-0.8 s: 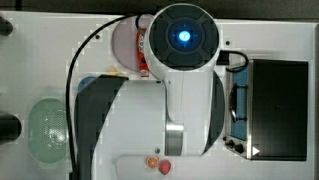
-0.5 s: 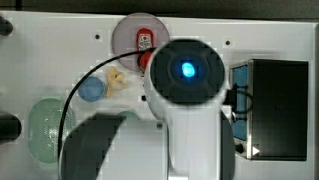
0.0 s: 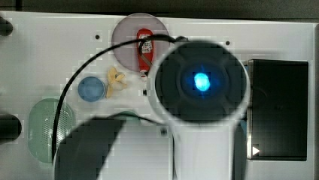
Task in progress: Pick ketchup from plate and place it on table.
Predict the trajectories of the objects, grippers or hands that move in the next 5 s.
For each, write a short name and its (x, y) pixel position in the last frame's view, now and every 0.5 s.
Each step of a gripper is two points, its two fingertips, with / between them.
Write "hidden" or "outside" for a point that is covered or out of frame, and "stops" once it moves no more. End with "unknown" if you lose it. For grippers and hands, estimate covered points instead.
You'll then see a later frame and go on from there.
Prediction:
gripper: (186, 110)/(160, 83) (170, 85)/(147, 68) (165, 77)/(142, 70) (159, 56)/(138, 54) (155, 57)/(135, 56) (152, 56)/(135, 56) (151, 52)/(137, 51) (159, 53)/(143, 51) (173, 43)/(154, 37) (194, 74)/(174, 66) (195, 102)/(178, 94)

